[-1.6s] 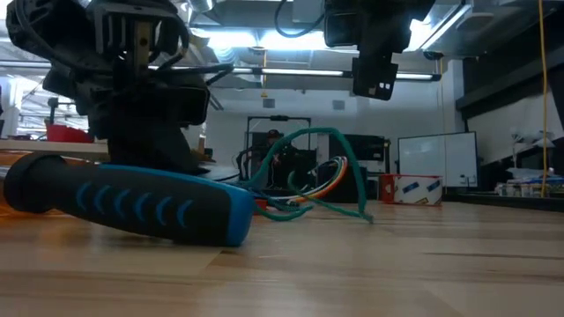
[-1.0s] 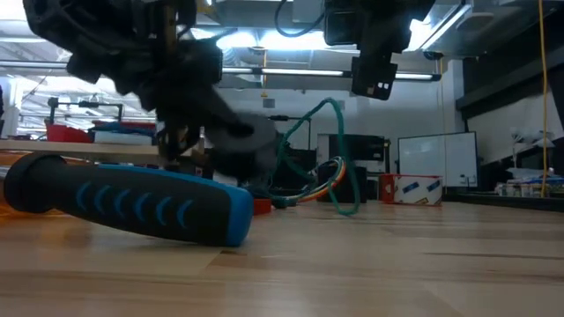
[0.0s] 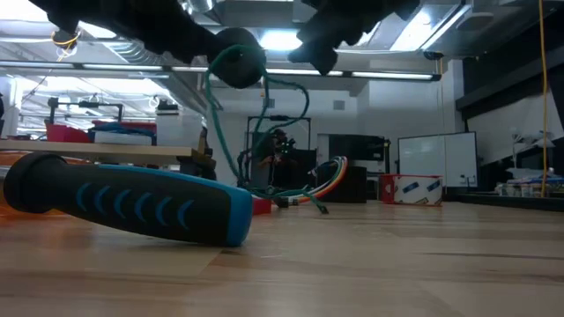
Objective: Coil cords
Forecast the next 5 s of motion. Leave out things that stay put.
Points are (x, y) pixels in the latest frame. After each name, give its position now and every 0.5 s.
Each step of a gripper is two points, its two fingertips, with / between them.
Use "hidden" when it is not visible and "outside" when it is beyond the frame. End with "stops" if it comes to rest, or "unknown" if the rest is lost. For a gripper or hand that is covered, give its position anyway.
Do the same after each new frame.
green cord: (257, 129) (262, 125) (264, 123) (267, 123) (276, 120) (275, 123) (276, 122) (275, 122) (278, 115) (281, 64) (282, 33)
black round spool: (236, 58) (244, 50) (249, 46) (252, 46) (264, 44) (265, 44) (265, 40) (263, 43) (266, 32) hidden hidden
robot's left gripper: (228, 48)/(228, 48) (239, 41)/(239, 41) (242, 31)/(242, 31) (241, 33)/(241, 33) (256, 33)/(256, 33) (258, 25)/(258, 25) (258, 22)/(258, 22) (258, 21)/(257, 21) (259, 3)/outside outside outside
robot's right gripper: (300, 40)/(292, 59) (285, 36)/(278, 51) (272, 29)/(267, 42) (268, 23)/(264, 36) (264, 24)/(262, 33) (266, 27)/(265, 31) (268, 28)/(266, 38) (266, 40)/(266, 41) (268, 37)/(268, 38) outside outside

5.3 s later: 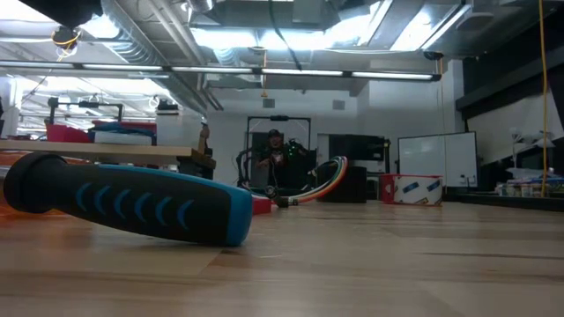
green cord: (282, 32) (317, 25) (310, 30) (303, 35) (297, 45) (296, 74) (294, 104) (314, 123) (360, 129) (374, 142) (371, 143)
black round spool: hidden hidden hidden hidden hidden hidden hidden (301, 11) (342, 9) (351, 15) (349, 22)
robot's left gripper: outside outside outside outside outside outside outside outside (334, 25)/(334, 25) (333, 23)/(333, 23) (316, 42)/(316, 42)
robot's right gripper: outside outside outside outside outside outside outside outside outside/(366, 9) (376, 20)/(367, 36) (380, 2)/(368, 20)

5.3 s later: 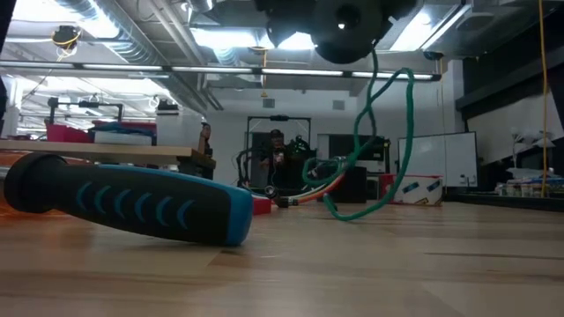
green cord: (368, 146) (375, 135) (376, 138) (375, 143) (372, 144) (377, 133) (385, 134) (378, 77) (391, 63) (418, 76) (469, 77)
black round spool: (346, 28) (360, 14) (354, 19) (350, 26) (347, 30) (363, 14) (369, 8) hidden hidden hidden hidden
robot's left gripper: (327, 34)/(327, 34) (340, 22)/(340, 22) (349, 12)/(349, 12) (330, 34)/(330, 34) (329, 36)/(329, 36) (344, 21)/(344, 21) (345, 18)/(345, 18) outside outside outside outside
robot's right gripper: (368, 6)/(357, 24) (356, 5)/(345, 22) (356, 6)/(346, 23) (357, 8)/(347, 24) (367, 4)/(356, 22) (363, 9)/(353, 26) (360, 8)/(359, 10) outside outside outside outside

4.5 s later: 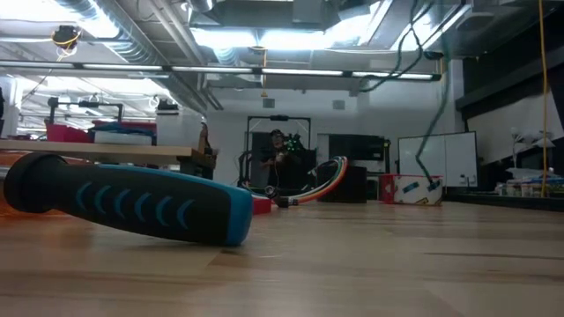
green cord: (418, 76) (469, 77) (508, 88) (463, 129) (376, 126) (339, 115) (340, 109) (340, 99) (335, 99) stops
black round spool: hidden hidden hidden (433, 23) (371, 24) (341, 23) (342, 9) (342, 4) (338, 4) stops
robot's left gripper: outside outside outside (234, 7)/(234, 6) (276, 4)/(276, 3) (322, 18)/(322, 17) (340, 45)/(347, 34) (340, 53)/(349, 39) stops
robot's right gripper: outside outside outside (435, 28)/(435, 28) (374, 25)/(374, 25) (349, 27)/(349, 27) (352, 9)/(352, 9) outside outside outside outside

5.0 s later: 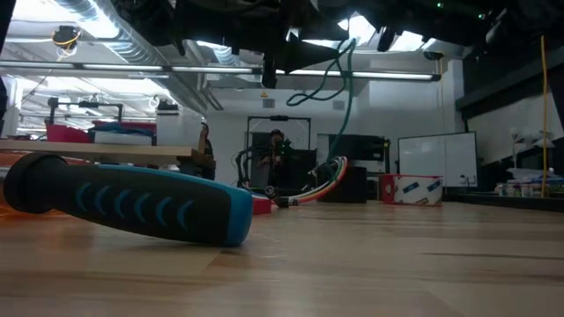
green cord: (331, 98) (332, 95) (331, 95) (333, 100) (338, 106) (324, 120) (310, 134) (308, 141) (365, 151) (365, 157) (362, 158)
robot's left gripper: (339, 55)/(348, 40) (338, 57)/(347, 42) (339, 56)/(348, 41) (363, 72)/(374, 61) (365, 88)/(366, 87) (341, 139)/(341, 139) (323, 157)/(323, 157) (331, 142)/(334, 138) (335, 137)/(352, 121) (340, 102)/(354, 89) (342, 81)/(354, 70)

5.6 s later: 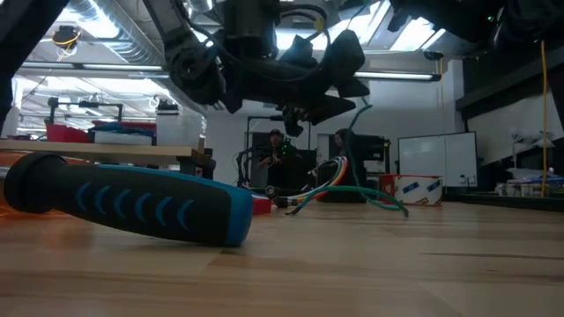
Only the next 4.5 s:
green cord: (359, 160) (358, 159) (358, 160) (346, 163) (324, 164) (316, 163) (320, 161) (323, 159) (328, 160) (331, 162)
black round spool: hidden hidden hidden (360, 8) (363, 40) (365, 50) (364, 72) (363, 93) (351, 96) (337, 78)
robot's left gripper: (357, 106)/(369, 95) (361, 101)/(372, 91) (371, 92)/(372, 91) (347, 91)/(347, 91) (309, 88)/(309, 88) (299, 122)/(299, 122) (312, 111)/(312, 111) (326, 93)/(326, 93) (351, 77)/(351, 77) (359, 73)/(359, 73)
robot's right gripper: outside outside outside (371, 1)/(371, 1) (367, 47)/(367, 47) (368, 44)/(368, 44) (370, 76)/(370, 76) (370, 104)/(370, 104) (352, 98)/(352, 98) (345, 76)/(345, 76)

